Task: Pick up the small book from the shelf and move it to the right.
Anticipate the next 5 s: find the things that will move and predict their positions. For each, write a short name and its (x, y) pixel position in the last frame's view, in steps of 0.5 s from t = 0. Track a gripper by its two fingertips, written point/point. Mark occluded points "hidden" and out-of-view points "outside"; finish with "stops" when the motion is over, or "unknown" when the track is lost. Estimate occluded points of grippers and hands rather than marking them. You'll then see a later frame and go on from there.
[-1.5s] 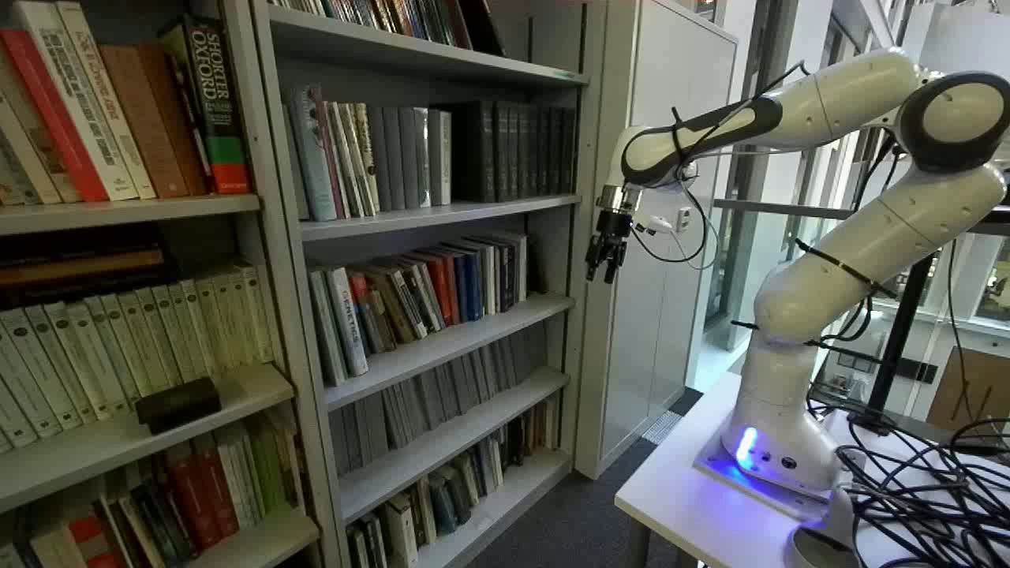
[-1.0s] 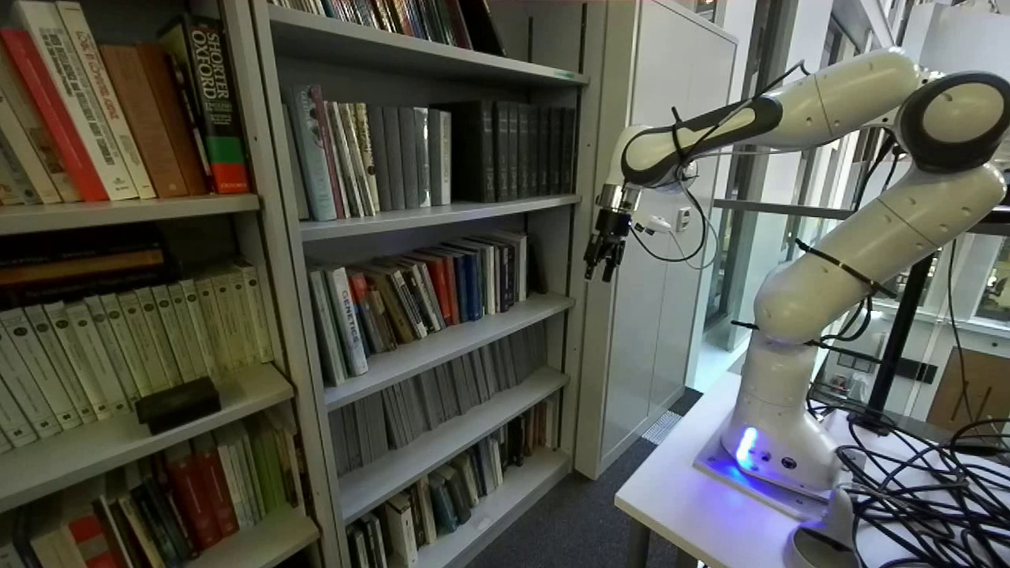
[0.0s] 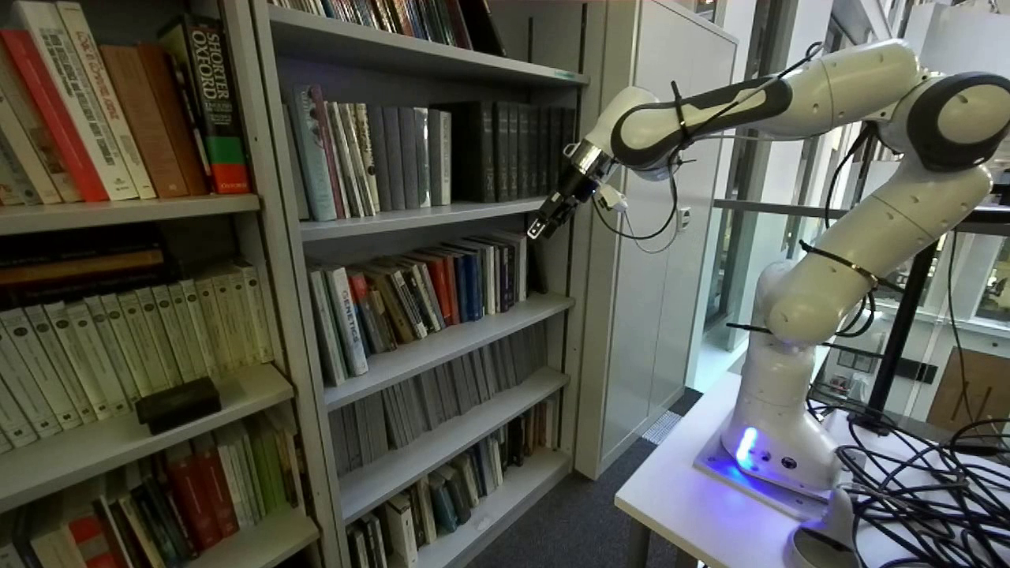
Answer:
gripper: (544, 236)/(531, 236) (522, 214)/(507, 208) (462, 199)/(448, 194) (457, 202)/(443, 197) (456, 205)/(442, 201) (444, 202)/(426, 200) (417, 183)/(395, 182) (422, 163)/(397, 164) (419, 163)/(393, 164) (402, 178)/(377, 182) (390, 167)/(366, 174)

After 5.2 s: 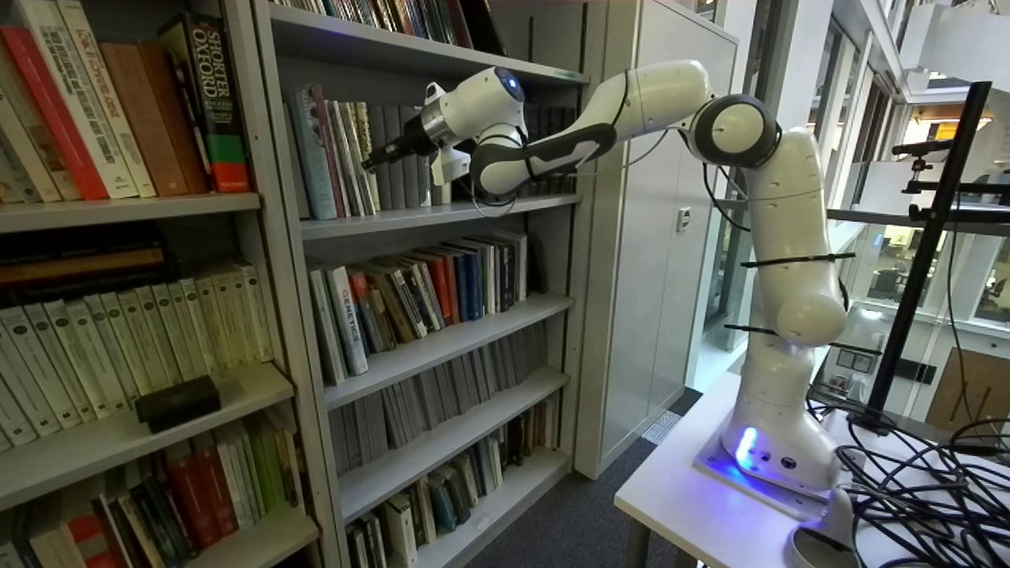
small thin white book: (358, 159) (358, 159) (358, 159) (358, 159) (358, 159) (359, 159) (360, 159) (360, 159) (363, 157) (370, 154) (379, 149)
gripper: (388, 159)/(364, 166) (380, 159)/(355, 167) (379, 160)/(354, 168) (379, 159)/(360, 165) (378, 161)/(360, 167) (373, 163)/(360, 167) (369, 164)/(361, 166) (366, 165)/(364, 166) (368, 164)/(366, 165) (379, 161)/(377, 162) (408, 150)/(406, 150)

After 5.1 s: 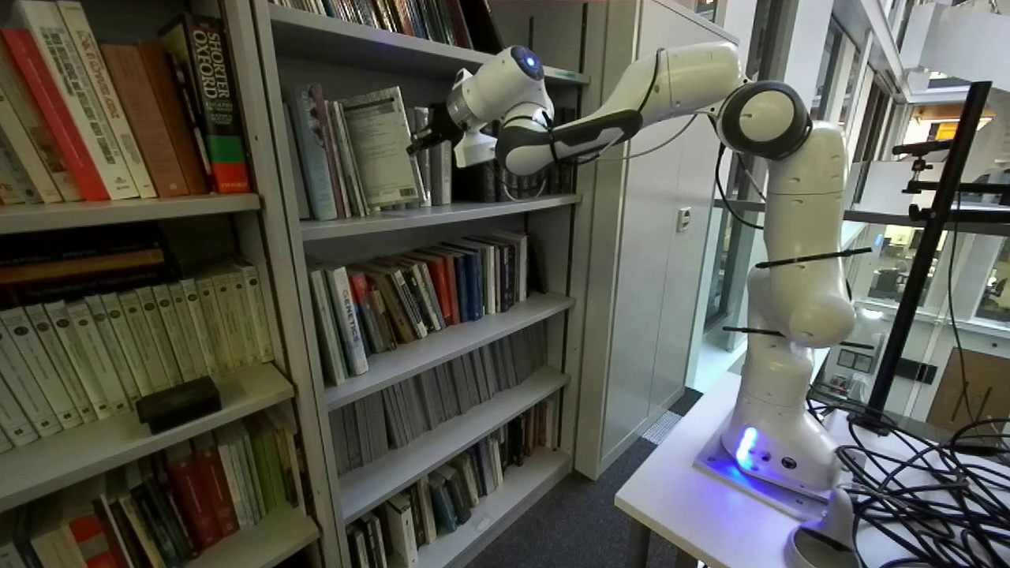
small thin white book: (382, 148) (390, 151) (412, 150) (423, 153) (429, 155) (434, 153) (433, 145) (441, 147) (449, 149) (460, 149) (475, 145)
gripper: (412, 151)/(410, 151) (420, 157)/(418, 157) (431, 157)/(429, 157) (439, 160)/(436, 160) (445, 161)/(443, 161) (451, 160)/(449, 160) (450, 149)/(447, 149) (446, 148)/(444, 148) (463, 152)/(461, 153) (489, 151)/(487, 152) (497, 148)/(495, 148)

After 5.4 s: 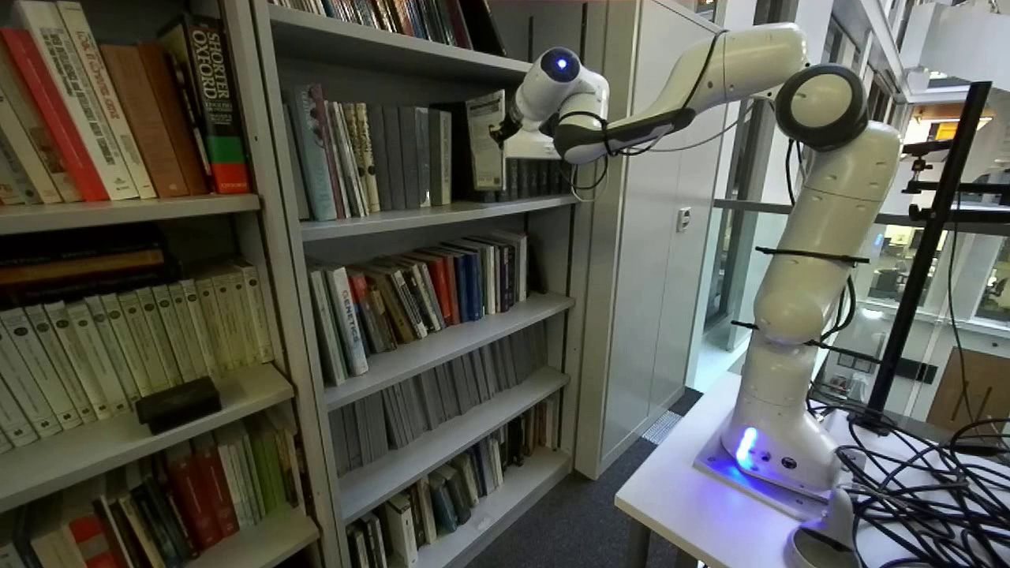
small thin white book: (488, 142) (482, 152) (472, 155) (462, 155) (453, 155) stops
gripper: (504, 145)/(502, 145) (496, 157)/(494, 157) (481, 159)/(479, 159) (469, 159)/(467, 159) (457, 158)/(455, 158) (458, 153)/(456, 153) (464, 147)/(446, 147) (464, 130)/(435, 127) (480, 112)/(451, 111) (501, 147)/(472, 147) (534, 167)/(505, 168)

